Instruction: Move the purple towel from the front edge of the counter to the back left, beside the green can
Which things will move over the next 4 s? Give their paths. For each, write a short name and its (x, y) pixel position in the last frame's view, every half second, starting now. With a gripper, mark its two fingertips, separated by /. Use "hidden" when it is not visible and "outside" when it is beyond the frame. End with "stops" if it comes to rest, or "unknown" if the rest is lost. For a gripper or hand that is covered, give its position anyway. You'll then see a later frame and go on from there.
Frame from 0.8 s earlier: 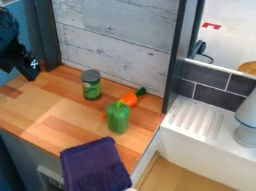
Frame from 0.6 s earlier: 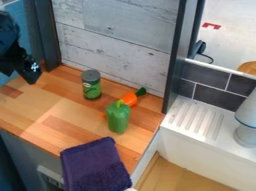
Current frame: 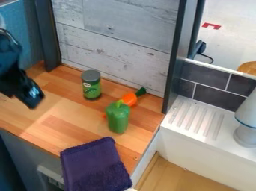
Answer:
purple towel: (94, 168) (94, 168) (94, 168) (94, 168) (94, 168) (94, 169) (87, 140) (76, 114) (68, 99)
green can: (92, 85) (92, 85) (92, 85) (92, 85) (92, 85) (92, 85) (92, 85) (92, 82) (94, 78)
green bell pepper: (118, 117) (118, 117) (118, 117) (118, 117) (118, 117) (118, 117) (117, 113) (119, 110) (120, 110)
black robot gripper: (10, 97)/(33, 108) (34, 136)/(52, 152) (54, 162)/(69, 175) (65, 162)/(82, 177) (71, 151)/(92, 169) (76, 153)/(96, 170) (69, 129)/(90, 142) (59, 105)/(81, 115) (51, 92)/(72, 99)

